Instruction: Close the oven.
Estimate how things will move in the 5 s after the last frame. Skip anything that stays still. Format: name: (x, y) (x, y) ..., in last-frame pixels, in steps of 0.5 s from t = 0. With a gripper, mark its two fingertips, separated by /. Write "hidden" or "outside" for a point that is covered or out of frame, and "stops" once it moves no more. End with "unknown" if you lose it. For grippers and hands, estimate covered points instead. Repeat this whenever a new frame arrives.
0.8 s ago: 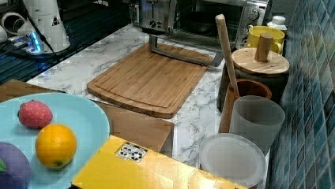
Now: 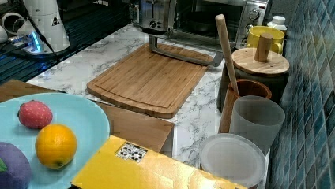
toaster oven glass door: (188, 46) (188, 46) (188, 46) (188, 46) (188, 46) (188, 46) (188, 46) (189, 41) (191, 32) (200, 23) (206, 17)
black robot gripper: outside outside outside (146, 31)/(177, 41) (152, 42)/(179, 49) (154, 46)/(180, 51) (154, 45)/(180, 51) (155, 37)/(181, 44) (158, 23)/(183, 32) outside outside

